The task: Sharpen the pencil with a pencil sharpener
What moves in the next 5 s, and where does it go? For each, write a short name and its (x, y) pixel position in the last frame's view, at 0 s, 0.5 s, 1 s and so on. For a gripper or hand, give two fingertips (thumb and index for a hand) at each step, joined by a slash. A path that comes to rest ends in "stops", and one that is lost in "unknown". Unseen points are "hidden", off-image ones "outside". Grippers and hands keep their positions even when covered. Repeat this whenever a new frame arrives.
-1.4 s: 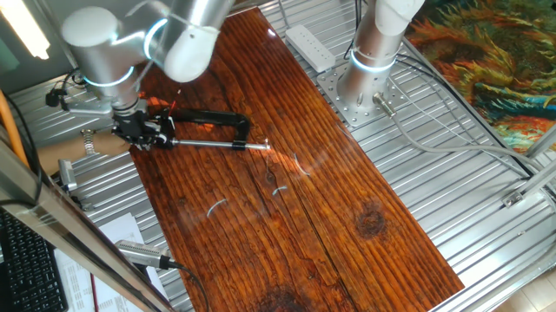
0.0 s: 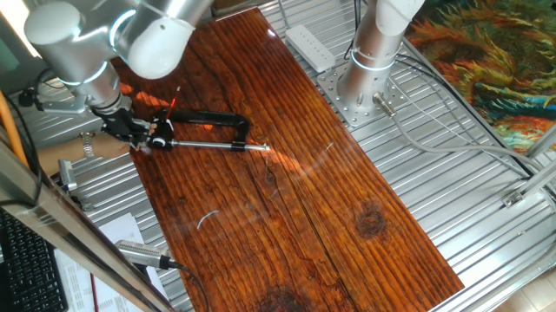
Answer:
human hand with wristwatch: (146, 149)/(156, 127) (140, 146)/(156, 126) (121, 147)/(133, 134) (106, 152)/(122, 139) outside outside outside outside outside outside outside
gripper: (143, 146)/(141, 146) (145, 144)/(132, 143) (144, 144)/(133, 143) (138, 143)/(138, 143) (138, 143)/(138, 143) (138, 143)/(138, 143) (138, 142)/(138, 142) (139, 139)/(139, 139) (155, 127)/(155, 127) (172, 123)/(172, 123) (165, 123)/(165, 123)

